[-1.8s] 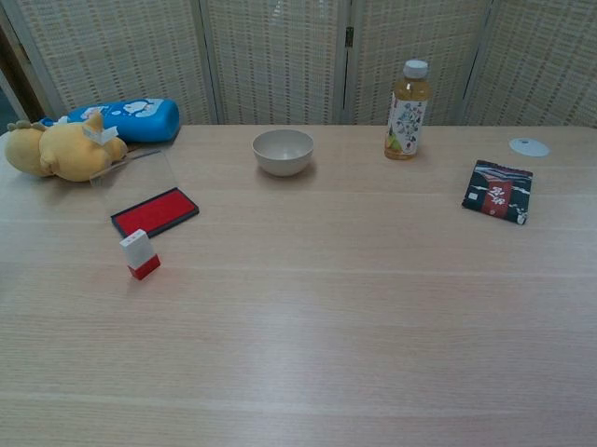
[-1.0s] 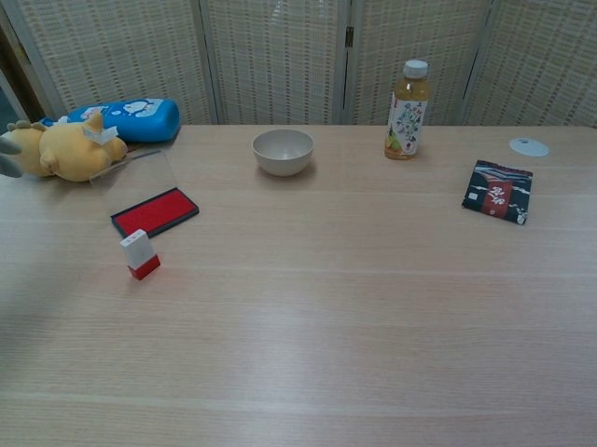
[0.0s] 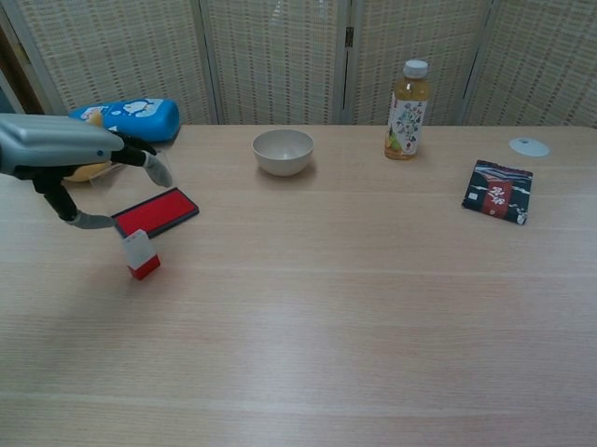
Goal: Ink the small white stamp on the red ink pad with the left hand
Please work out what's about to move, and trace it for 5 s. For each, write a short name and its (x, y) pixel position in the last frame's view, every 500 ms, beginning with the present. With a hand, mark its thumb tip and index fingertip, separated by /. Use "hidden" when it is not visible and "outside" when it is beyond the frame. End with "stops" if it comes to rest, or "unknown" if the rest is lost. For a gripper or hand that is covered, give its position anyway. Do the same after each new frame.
small white stamp with red base: (140, 254) (140, 254) (140, 254) (140, 254) (140, 254) (139, 255) (132, 259) (132, 256) (144, 235) (159, 220) (167, 210)
left robot hand: (115, 223)/(170, 184) (115, 237)/(168, 206) (104, 250)/(153, 220) (109, 257)/(153, 230) (115, 259)/(154, 236) (120, 261)/(151, 241) (120, 260)/(142, 247) (120, 256)/(141, 243) (133, 234)/(155, 222) (149, 218)/(171, 208) (156, 207)/(177, 199)

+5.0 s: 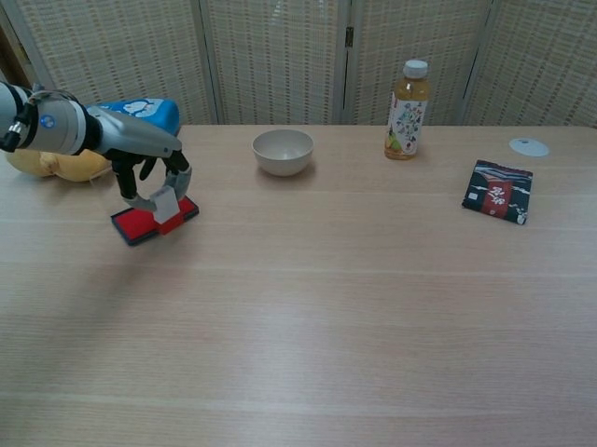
small white stamp with red base: (167, 210) (154, 201) (147, 199) (148, 205) (146, 207) (144, 206) (136, 208) (142, 228) (149, 239) (150, 243) (147, 245)
left robot hand: (156, 207)/(177, 199) (144, 198)/(164, 191) (137, 196)/(157, 189) (137, 202)/(158, 196) (135, 204)/(156, 198) (133, 203)/(155, 196) (125, 205)/(148, 196) (131, 228)/(154, 216) (139, 240)/(160, 227) (139, 244)/(161, 231) (136, 249)/(160, 236)

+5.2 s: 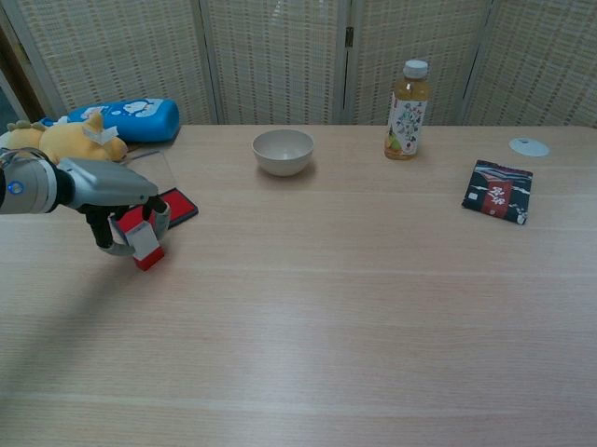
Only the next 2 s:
left robot hand: (134, 250)/(159, 237) (135, 246)/(163, 231) (117, 220)/(160, 192) outside outside

